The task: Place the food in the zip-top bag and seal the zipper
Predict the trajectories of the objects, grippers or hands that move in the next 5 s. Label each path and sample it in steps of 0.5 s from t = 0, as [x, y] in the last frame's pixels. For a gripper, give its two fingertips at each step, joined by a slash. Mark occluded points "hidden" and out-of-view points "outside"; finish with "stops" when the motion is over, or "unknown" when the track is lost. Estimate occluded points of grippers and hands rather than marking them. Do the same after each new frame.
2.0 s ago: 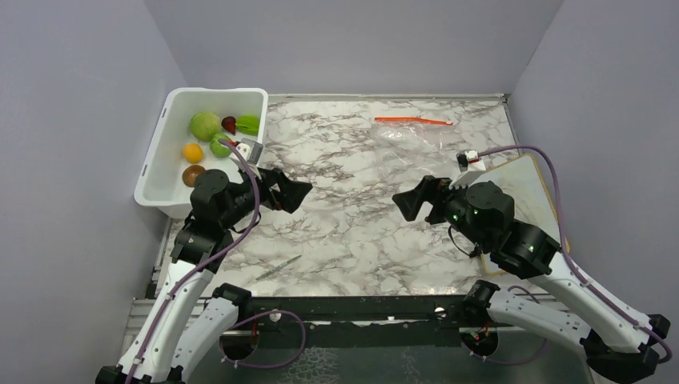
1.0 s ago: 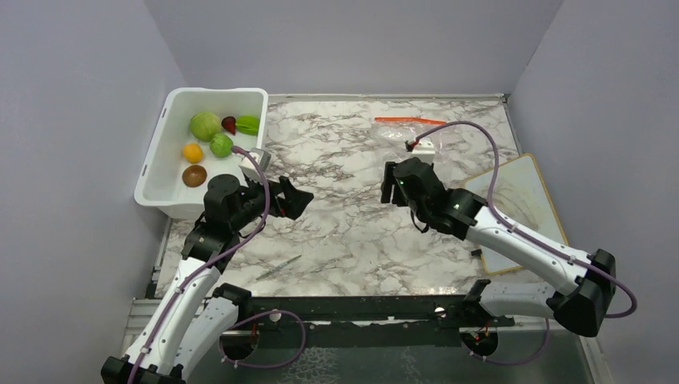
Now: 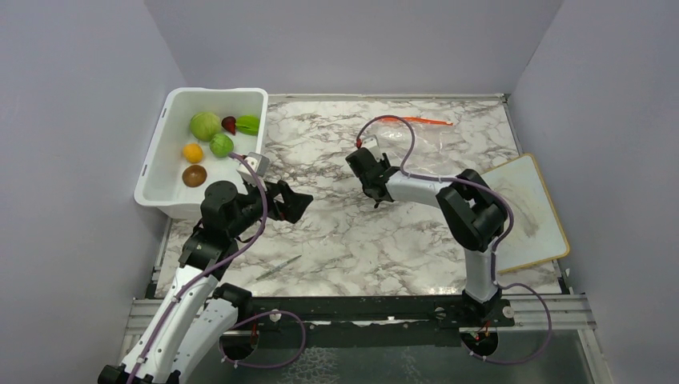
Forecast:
clear zip-top bag with orange zipper: [412, 146] [413, 148] [397, 157] [367, 176] [366, 215] [373, 224] [370, 218] [366, 214] [354, 187] [346, 181] [345, 182]
robot's left gripper: [287, 186]/[313, 196] [289, 188]/[314, 198] [285, 186]/[310, 196] [298, 175]/[320, 198] [320, 180]/[332, 211] [331, 200]/[333, 215] [335, 212]/[335, 212] [335, 196]/[335, 196] [329, 170]/[329, 170] [328, 173]/[328, 173] [331, 177]/[331, 177]
robot's right gripper: [380, 180]/[390, 177] [383, 181]/[384, 181] [377, 181]/[378, 181] [375, 185]/[376, 184] [379, 201]/[380, 199] [378, 203]/[379, 202] [379, 191]/[380, 190] [384, 189]/[394, 176] [377, 191]/[388, 174] [362, 193]/[372, 176] [350, 217]/[359, 198]

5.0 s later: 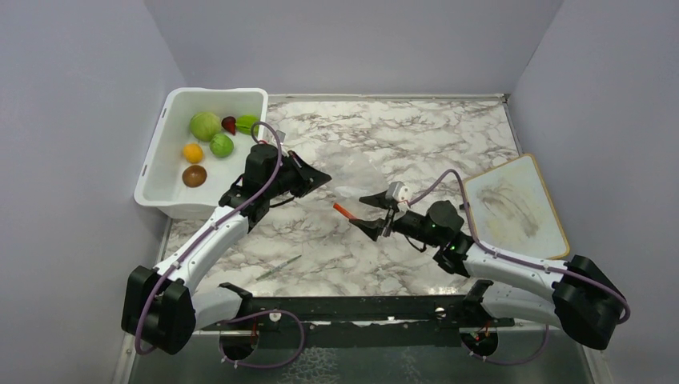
clear zip-top bag with orange zipper: [345, 182] [344, 180] [342, 181] [342, 181] [343, 181] [344, 181] [345, 186] [337, 194] [334, 195] [342, 195] [356, 195]
robot's left gripper: [331, 177]/[331, 177] [329, 176]/[329, 176] [327, 177]/[327, 177] [325, 176]/[325, 176] [324, 176]/[324, 176] [315, 175]/[327, 167] [304, 144]/[330, 149] [321, 170]/[339, 178] [332, 182]/[345, 189] [340, 188]/[343, 189] [331, 172]/[331, 172]
robot's right gripper: [350, 217]/[359, 198] [350, 214]/[366, 195] [344, 213]/[363, 195] [348, 210]/[360, 199] [359, 204]/[361, 202] [367, 201]/[369, 200] [367, 194]/[368, 193] [353, 201]/[354, 201] [347, 201]/[348, 201] [342, 200]/[343, 199] [392, 186]/[394, 185]

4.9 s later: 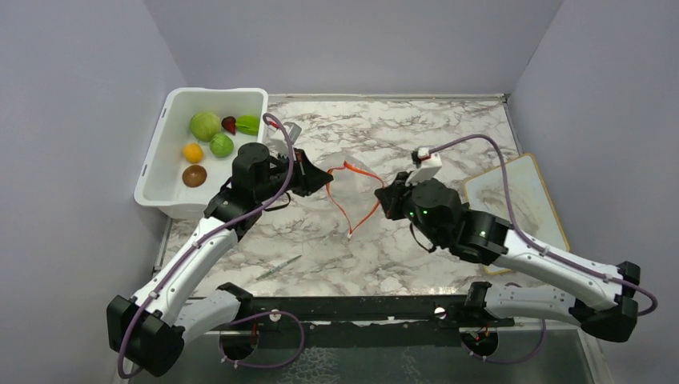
clear zip-top bag with orange zipper: [353, 194] [365, 196] [391, 190] [416, 172] [379, 197] [358, 210] stops
robot's left gripper: [332, 175]/[332, 175] [342, 175]/[346, 176] [325, 160]/[346, 164] [290, 150]/[322, 154] [246, 152]/[278, 149] [212, 152]/[241, 141] [211, 147]/[234, 138] [210, 143]/[232, 134] [214, 144]/[231, 137] [215, 153]/[232, 146] [209, 141]/[228, 133]
robot's right gripper: [377, 189]/[379, 189] [396, 192]/[397, 191] [414, 186]/[416, 186] [433, 170]/[435, 169] [373, 207]/[375, 206] [349, 203]/[351, 203] [347, 206]/[348, 205] stops

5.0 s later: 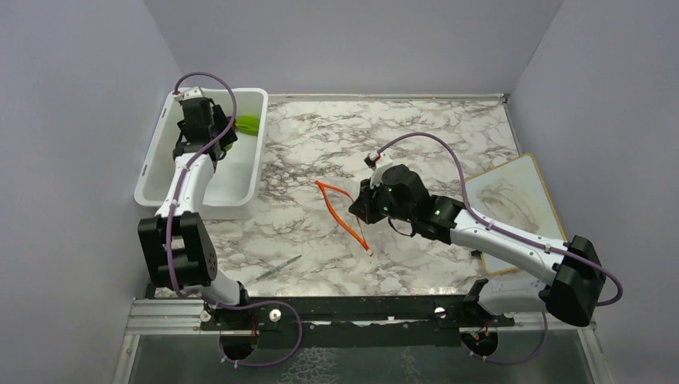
clear zip-top bag with orange zipper: [356, 214] [354, 215] [349, 209] [344, 203] [338, 197] [338, 201] [336, 200] [334, 200] [331, 206] stops
small bumpy green fruit: [222, 141] hidden [287, 161] [302, 174] [316, 185] [317, 183] [313, 187] [306, 190] [311, 187] [314, 192] [320, 201]
robot's left gripper: [209, 141]/[228, 133] [234, 144]/[254, 139] [278, 157]/[295, 157] [298, 175]/[310, 178] [311, 180]/[319, 181] [311, 177]/[320, 178] [307, 184]/[320, 183] [297, 187]/[311, 184] [305, 183]/[317, 179] [308, 192]/[318, 186] [306, 183]/[319, 179]
robot's right gripper: [349, 209]/[351, 208] [347, 208]/[348, 208] [344, 200]/[346, 199] [343, 189]/[344, 189] [331, 187]/[332, 187] [328, 194]/[329, 193] [323, 191]/[323, 191] [316, 194]/[316, 193] [320, 203]/[320, 202] [322, 204]/[322, 203] [331, 203]/[331, 203]

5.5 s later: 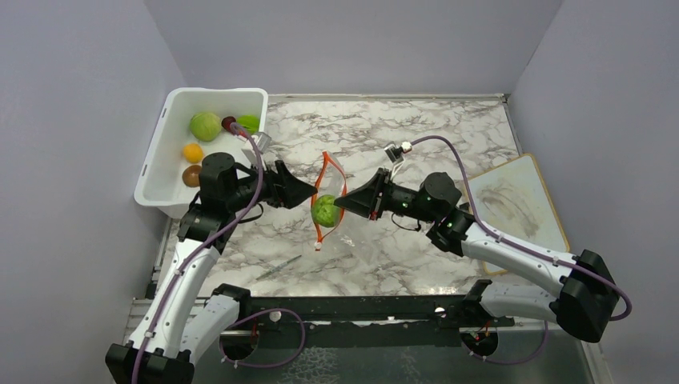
clear zip-top bag with orange zipper: [337, 207] [337, 208] [337, 209] [348, 202] [361, 194] [363, 198] [369, 200] [382, 189] [368, 206] [360, 209] [355, 210]
small bumpy green fruit: [327, 211] [327, 214] [330, 216] [349, 213] [371, 208] [373, 216] [381, 219] [397, 206] [387, 219] [378, 222] [372, 222]
robot's left gripper: [302, 184]/[317, 188] [312, 189]/[322, 192] [322, 191]/[322, 191] [317, 174]/[317, 174] [321, 167]/[321, 167] [341, 176]/[342, 176] [329, 179]/[338, 179] [311, 152]/[329, 154] [249, 142]/[275, 138] [213, 145]/[238, 138] [178, 149]/[204, 138]
robot's right gripper: [335, 201]/[335, 200] [335, 203]/[335, 203] [336, 209]/[337, 208] [352, 194]/[352, 194] [385, 171]/[386, 171] [376, 182]/[378, 182] [383, 192]/[384, 192] [406, 174]/[408, 174] [366, 206]/[367, 205] [361, 202]/[362, 202] [358, 204]/[359, 203]

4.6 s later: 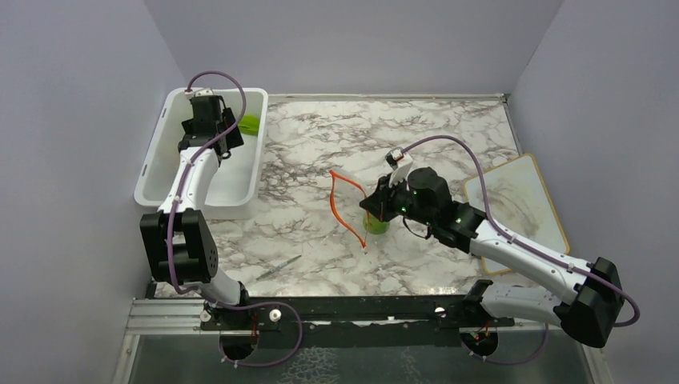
clear zip-top bag with orange zipper: [359, 209] [354, 210] [353, 212] [351, 214] [350, 214] [350, 213] [351, 212] [352, 203] [351, 193] [347, 194] [342, 191]
small bumpy green fruit: [377, 222] [371, 222] [369, 222] [368, 223] [367, 224] [366, 226] [368, 225] [366, 221] [364, 212] [359, 214] [349, 212]
orange fruit: hidden hidden hidden hidden [202, 154] [207, 152] [217, 154] [266, 143] [307, 168] [324, 178] [331, 182]
robot's left gripper: [207, 147]/[232, 139] [176, 145]/[203, 134] [182, 152]/[207, 143] [185, 156]/[208, 148] [189, 154]/[205, 149] [198, 155]/[214, 149] [213, 154]/[230, 148] [253, 138]/[270, 135] [307, 166]/[318, 170] [325, 176]/[333, 181] [332, 181]/[339, 184]
robot's right gripper: [360, 203]/[361, 203] [357, 205]/[359, 204] [356, 207]/[356, 207] [353, 208]/[354, 207] [352, 207]/[353, 206] [354, 208]/[355, 207] [360, 208]/[361, 208] [360, 201]/[361, 200] [363, 188]/[364, 188] [357, 189]/[359, 189] [351, 187]/[352, 187]

